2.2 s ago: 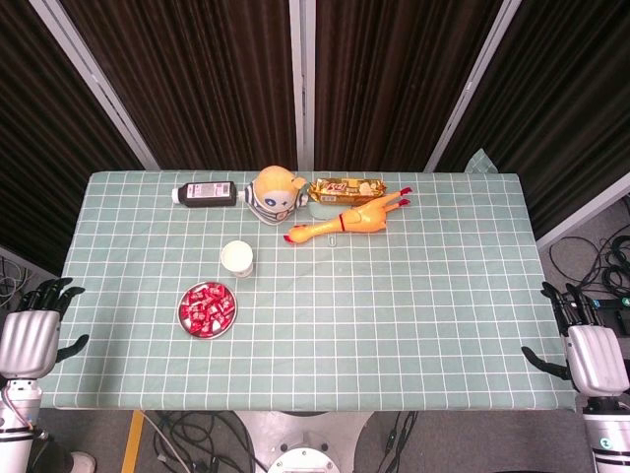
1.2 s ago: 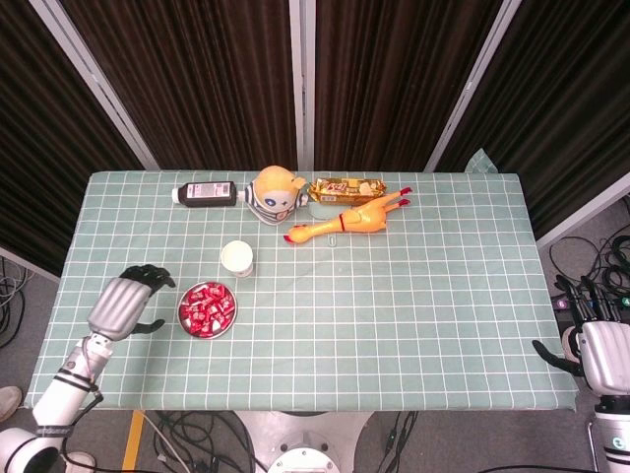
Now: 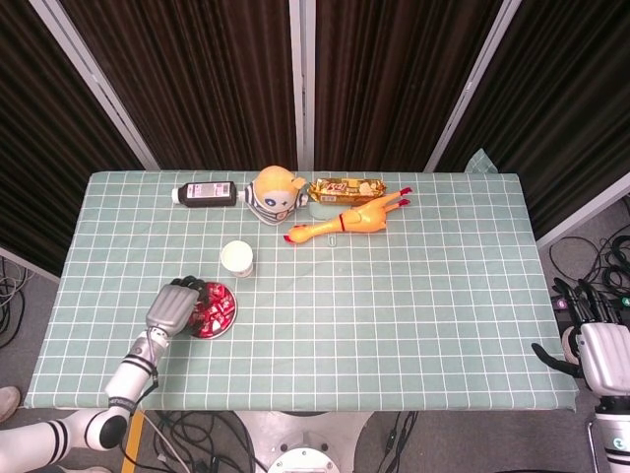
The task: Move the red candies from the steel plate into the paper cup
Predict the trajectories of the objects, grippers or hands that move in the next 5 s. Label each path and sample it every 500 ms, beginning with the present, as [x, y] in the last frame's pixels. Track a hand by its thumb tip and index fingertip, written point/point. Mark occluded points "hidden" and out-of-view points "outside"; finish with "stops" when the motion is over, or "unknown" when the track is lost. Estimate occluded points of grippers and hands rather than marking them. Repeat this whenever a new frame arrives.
red wrapped candy: [198, 307] [197, 307] [213, 280] [233, 258] [238, 263] [238, 269] stops
red wrapped candy: hidden hidden [185, 311] hidden [185, 311] [185, 311] [185, 311] [186, 310] [187, 309] [186, 306] [218, 266]
left robot hand: [200, 323]/[207, 301] [199, 322]/[204, 307] [213, 289]/[219, 274] [230, 265]/[237, 250] [217, 268]/[226, 243] [196, 300]/[206, 272] [189, 319]/[196, 297] [187, 319]/[193, 300] [187, 317]/[194, 302] [188, 311]/[194, 298] [217, 272]/[221, 259]

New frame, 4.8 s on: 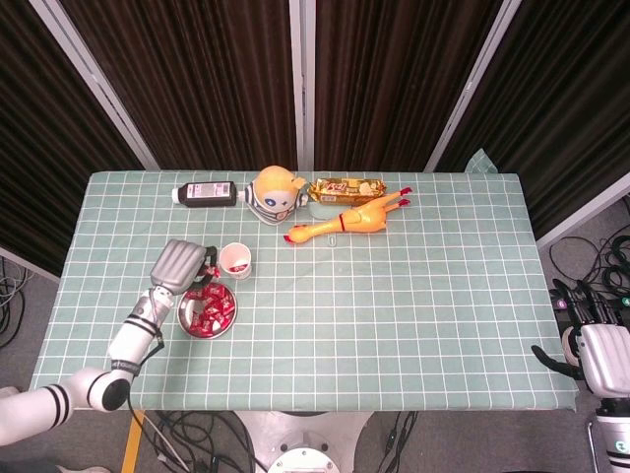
red wrapped candy: [212, 271] [228, 259] [231, 268] stops
red wrapped candy: [195, 294] [195, 294] [195, 294] [195, 294] [195, 293] [195, 293] [193, 292] [200, 281] [221, 260] [234, 261] [236, 262]
left robot hand: [211, 276]/[214, 264] [227, 265]/[232, 252] [210, 274]/[217, 240] [199, 296]/[206, 273] [197, 302]/[200, 285] [197, 301]/[198, 287] [196, 299]/[198, 286] [201, 287]/[204, 275] [219, 266]/[222, 254] [211, 272]/[219, 245] [191, 313]/[201, 289]

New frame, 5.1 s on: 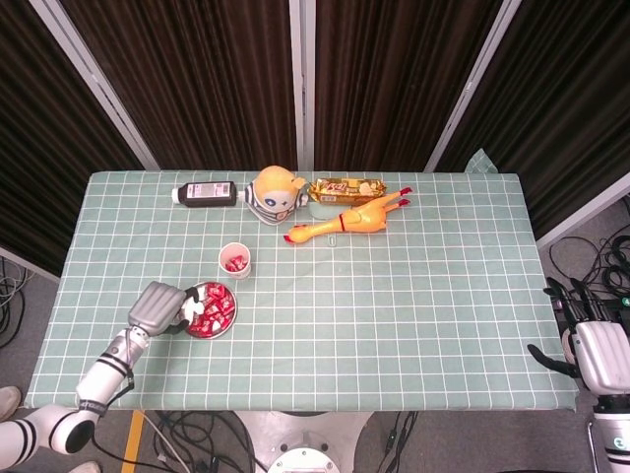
red wrapped candy: [197, 319] [196, 320] [195, 319] [195, 317] [196, 315] [203, 302] [227, 265] [234, 260] stops
left robot hand: [187, 322]/[197, 301] [188, 329]/[200, 312] [186, 326]/[196, 312] [187, 323]/[197, 309] [190, 321]/[194, 308] [197, 307]/[201, 294] [224, 271]/[227, 259] [225, 267]/[232, 248] [210, 290]/[222, 265] [202, 324]/[216, 304] [198, 325]/[207, 304]

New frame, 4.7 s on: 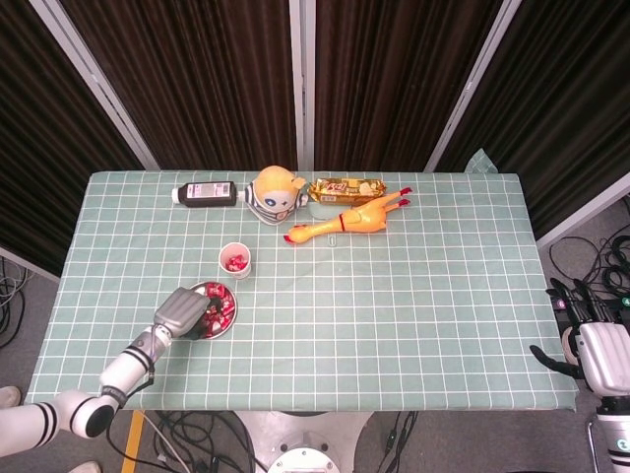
red wrapped candy: [211, 312] [198, 305] [199, 304] [199, 304] [199, 306] [199, 308] [198, 308] [198, 308] [202, 300] [222, 263] [234, 258]
left robot hand: [204, 330]/[219, 310] [195, 322]/[200, 300] [204, 312]/[208, 291] [203, 313]/[205, 292] [201, 314]/[202, 295] [198, 317]/[199, 301] [197, 316]/[199, 301] [196, 316]/[199, 301] [199, 306]/[202, 293] [220, 269]/[222, 257] [231, 266]/[238, 249]

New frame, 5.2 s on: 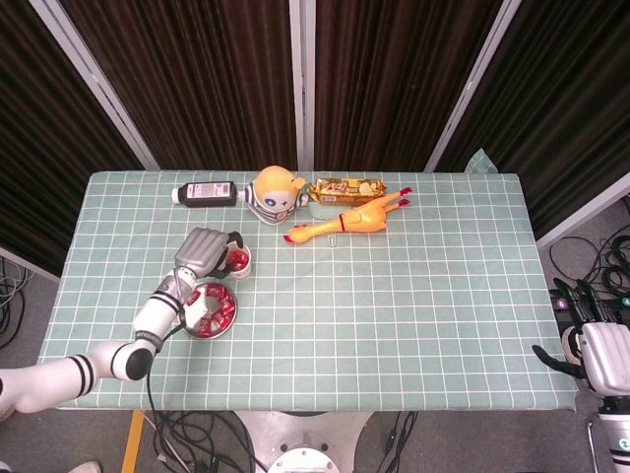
red wrapped candy: [192, 296] [192, 296] [192, 296] [193, 296] [197, 296] [201, 296] [203, 298] [204, 294] [216, 265] [235, 256] [237, 260]
left robot hand: [232, 266]/[241, 246] [192, 290]/[200, 269] [182, 302]/[190, 282] [181, 310]/[189, 291] [191, 309]/[197, 291] [200, 308]/[204, 291] [200, 308]/[203, 292] [200, 301]/[202, 287] [213, 272]/[216, 259] [230, 263]/[235, 248] [220, 281]/[233, 260]

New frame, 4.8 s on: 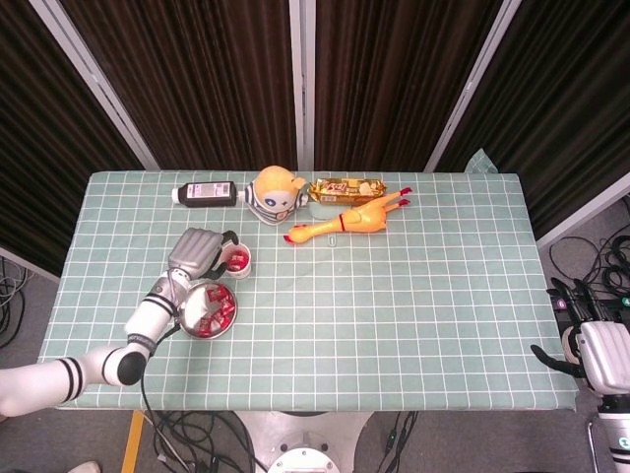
red wrapped candy: [226, 305] [226, 305] [225, 309] [216, 308] [214, 304] [213, 303] [213, 305] [209, 297] [227, 265] [236, 259] [237, 260]
left robot hand: [225, 265]/[237, 243] [211, 312]/[224, 292] [208, 336]/[222, 318] [200, 332]/[210, 313] [204, 317]/[213, 297] [206, 310]/[215, 291] [206, 311]/[213, 294] [204, 304]/[210, 288] [221, 272]/[227, 258] [230, 266]/[239, 244] [209, 284]/[219, 261]

